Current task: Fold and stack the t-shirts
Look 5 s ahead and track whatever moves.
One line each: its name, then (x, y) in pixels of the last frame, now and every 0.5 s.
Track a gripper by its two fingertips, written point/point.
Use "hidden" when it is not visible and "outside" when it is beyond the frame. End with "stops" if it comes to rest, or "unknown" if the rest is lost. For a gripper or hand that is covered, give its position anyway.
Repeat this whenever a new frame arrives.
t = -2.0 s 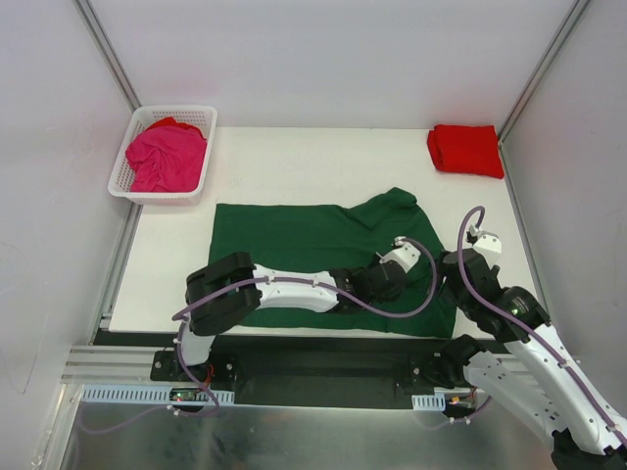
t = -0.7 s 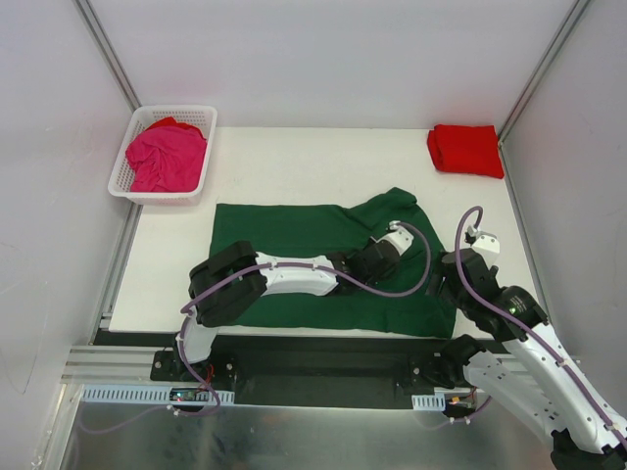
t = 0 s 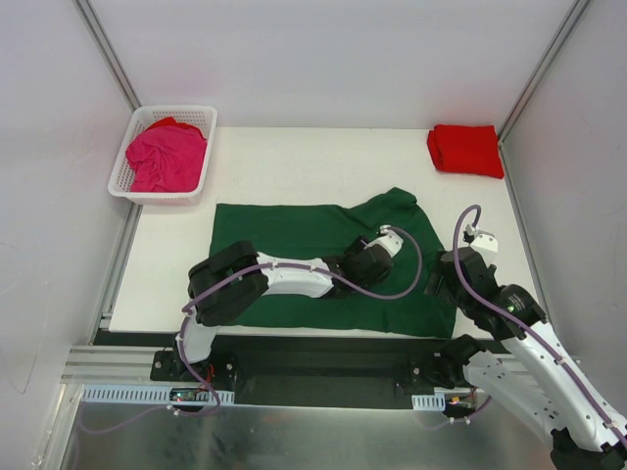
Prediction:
left gripper: (353, 249)/(385, 276) (330, 227)/(363, 260) (235, 223)/(290, 235) (205, 230)/(261, 230) (193, 229)/(244, 224) (194, 228)/(244, 223) (195, 228)/(245, 222) (195, 227)/(245, 221) (195, 227)/(245, 221) (195, 225)/(243, 219) (195, 221)/(240, 215)
right gripper: (426, 292)/(453, 302) (423, 293)/(451, 303) (404, 266)/(434, 277) (401, 216)/(432, 229) (403, 200)/(428, 214) (400, 197)/(424, 210) (401, 191)/(421, 204) (401, 189)/(419, 202) (404, 190)/(418, 202) (405, 195)/(417, 206) (407, 196)/(415, 205)

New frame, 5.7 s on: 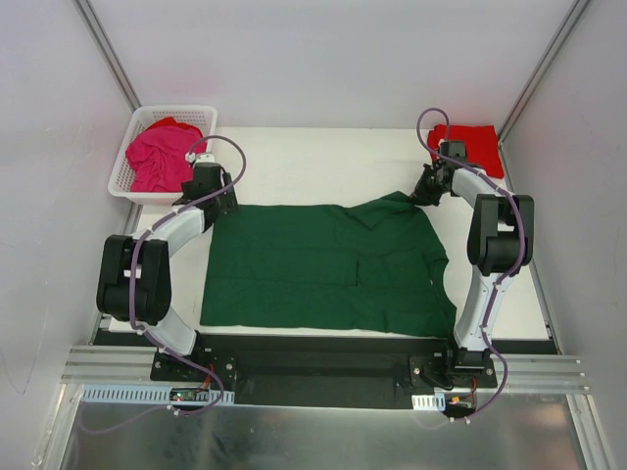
left gripper: (195, 214)/(236, 210) (201, 212)/(235, 208) (206, 209)/(235, 207) (211, 208)/(234, 206) (214, 208)/(233, 207) (216, 208)/(230, 208) (219, 208)/(229, 208) (224, 209)/(228, 209) (224, 206)/(229, 205) (223, 202)/(228, 201) (217, 209)/(221, 208)
right gripper: (409, 199)/(413, 203) (410, 199)/(413, 203) (410, 199)/(413, 203) (411, 199)/(414, 203) (411, 199)/(414, 203) (411, 199)/(414, 203) (411, 199)/(414, 203) (412, 199)/(415, 203) (414, 193)/(417, 197) stops

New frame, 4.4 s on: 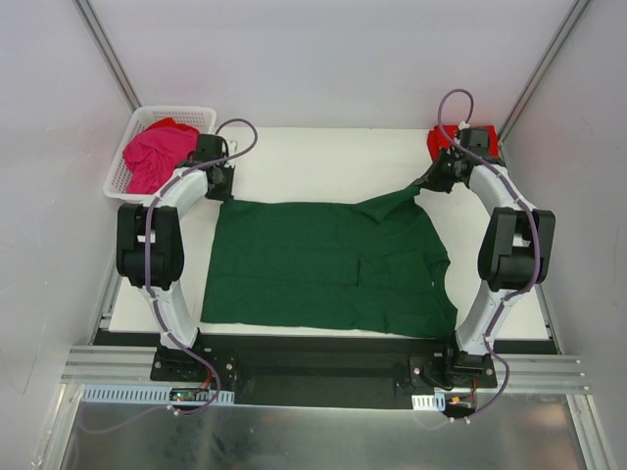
green t-shirt: (332, 264) (331, 264) (332, 273) (330, 281) (330, 284) (329, 288) stops
left gripper: (224, 201)/(229, 200) (218, 206)/(223, 205) (211, 221)/(216, 220) (207, 230)/(212, 229) (204, 236)/(209, 235) (201, 249)/(206, 248) (200, 256)/(205, 255) (202, 263)/(207, 262) (202, 264)/(208, 263) (198, 268)/(213, 266) (196, 265)/(226, 261)
right gripper: (416, 183)/(419, 187) (415, 187)/(418, 190) (421, 200)/(424, 203) (421, 237)/(424, 241) (421, 266)/(424, 270) (422, 284)/(425, 288) (422, 295)/(425, 299) (417, 306)/(420, 310) stops

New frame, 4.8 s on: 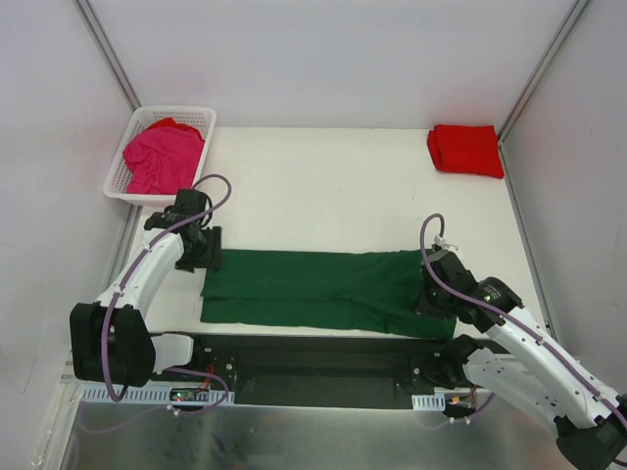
left gripper: (189, 271)/(218, 268) (212, 250)/(241, 246) (266, 275)/(299, 273) (324, 303)/(338, 334) (348, 295)/(399, 338) (339, 301)/(394, 337) (343, 308)/(395, 341) (348, 313)/(389, 339) (353, 317)/(383, 337) (355, 320)/(380, 336) (359, 325)/(373, 334)

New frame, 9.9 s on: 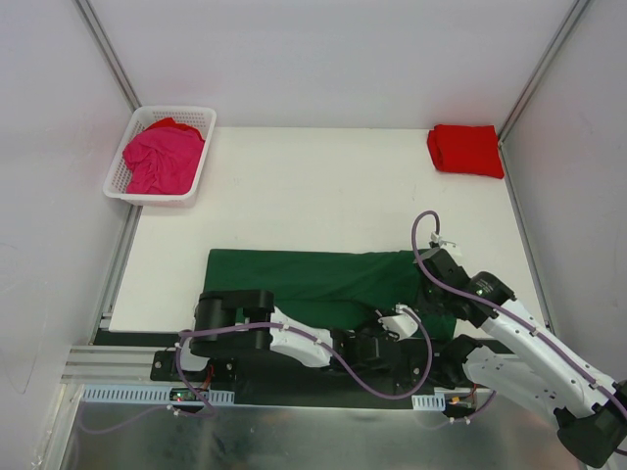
left gripper: (359, 326)/(363, 330) (354, 325)/(358, 329) (348, 326)/(352, 329) (340, 329)/(343, 332) (332, 333)/(335, 336) (331, 336)/(334, 339) (329, 335)/(333, 338) (328, 334)/(332, 337) (329, 335)/(333, 338) (323, 318)/(327, 321) (325, 310)/(329, 313)
right gripper: (413, 307)/(416, 310) (413, 308)/(416, 311) (413, 309)/(416, 312) (413, 311)/(416, 314) (414, 314)/(417, 317) (420, 314)/(423, 317) (419, 313)/(422, 316) (415, 312)/(418, 315) (410, 307)/(413, 310) (404, 300)/(408, 302) (400, 294)/(404, 296)

